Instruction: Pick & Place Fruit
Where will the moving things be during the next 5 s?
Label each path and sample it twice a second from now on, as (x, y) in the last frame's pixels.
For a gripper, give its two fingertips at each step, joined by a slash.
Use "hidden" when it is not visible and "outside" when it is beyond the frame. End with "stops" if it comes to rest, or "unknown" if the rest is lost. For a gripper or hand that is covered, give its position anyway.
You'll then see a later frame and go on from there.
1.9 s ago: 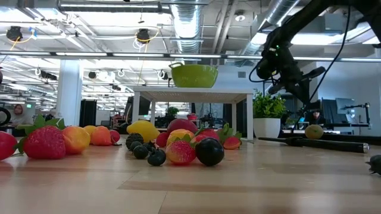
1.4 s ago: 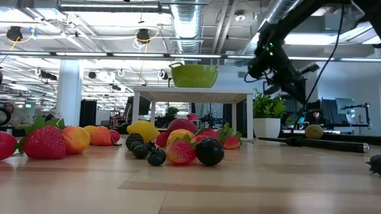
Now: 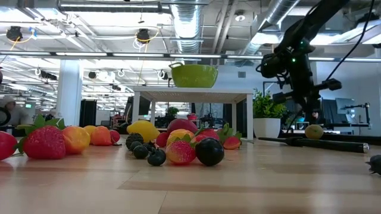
brown kiwi: (314, 132) (314, 132) (314, 132) (313, 131) (309, 132) (306, 132) stops
robot's right gripper: (309, 116)/(309, 116) (317, 121)/(317, 121) (317, 123)/(317, 123) (319, 122)/(319, 122) (316, 102)/(316, 102) (290, 104)/(290, 104) (294, 117)/(294, 117) (288, 110)/(288, 110) (296, 120)/(296, 120) (296, 121)/(296, 121) (286, 124)/(286, 124)

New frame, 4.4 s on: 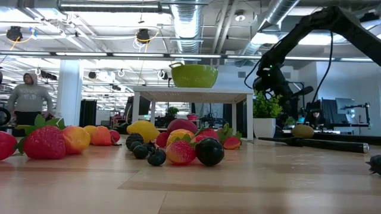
robot's right gripper: (297, 120)/(297, 120) (283, 123)/(283, 123) (290, 125)/(290, 125) (303, 126)/(303, 126) (292, 109)/(292, 109) (287, 118)/(287, 118) (292, 116)/(304, 113) (298, 131)/(313, 130) (290, 130)/(304, 131) (291, 129)/(304, 130) (298, 129)/(313, 126)

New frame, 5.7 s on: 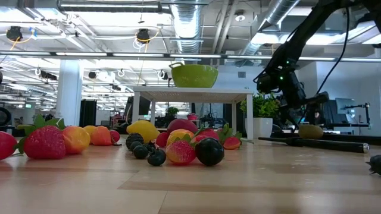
brown kiwi: (311, 132) (320, 132) (323, 133) (323, 133) (321, 133) (320, 133) (319, 133) (317, 132) (317, 132) (312, 117) (277, 81)
robot's right gripper: (299, 128)/(313, 126) (297, 107)/(309, 104) (309, 110)/(321, 106) (321, 127)/(330, 120) (314, 130)/(323, 122) (313, 134)/(322, 127) (312, 135)/(323, 128) (310, 137)/(323, 130) (313, 141)/(322, 134) (309, 128)/(318, 122) (275, 89)/(286, 89)

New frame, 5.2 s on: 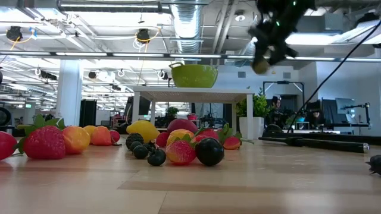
brown kiwi: (261, 66) (229, 57) (207, 62) hidden hidden hidden hidden hidden hidden hidden hidden
plant in white pot: (252, 115) (252, 115) (252, 115) (252, 115) (252, 115) (252, 115) (252, 115) (252, 115) (253, 115) (258, 115) (277, 114)
robot's right gripper: (251, 67)/(260, 71) (210, 40)/(217, 48) (198, 59)/(205, 66) (199, 57)/(210, 66) (239, 52)/(250, 58) (257, 78)/(271, 82) (255, 87)/(269, 93) (249, 97)/(260, 101) (256, 100)/(256, 101) (262, 100)/(263, 100) (277, 95)/(277, 95)

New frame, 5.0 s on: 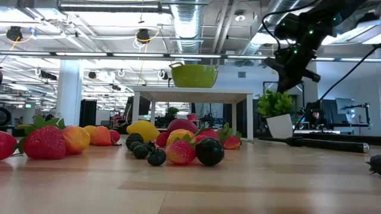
robot's right gripper: (277, 95)/(277, 95) (281, 97)/(283, 97) (276, 89)/(285, 91) (264, 40)/(272, 48) outside/(258, 8) outside outside outside outside outside outside

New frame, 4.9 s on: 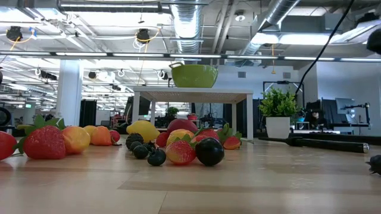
small red strawberry: hidden hidden hidden (351, 86) (289, 70) (227, 54) (189, 45) hidden hidden hidden hidden
robot's right gripper: outside outside outside (305, 44)/(305, 44) outside (191, 13)/(191, 13) (189, 38)/(189, 38) (193, 46)/(194, 48) (196, 11)/(196, 15) outside (247, 31)/(247, 31)

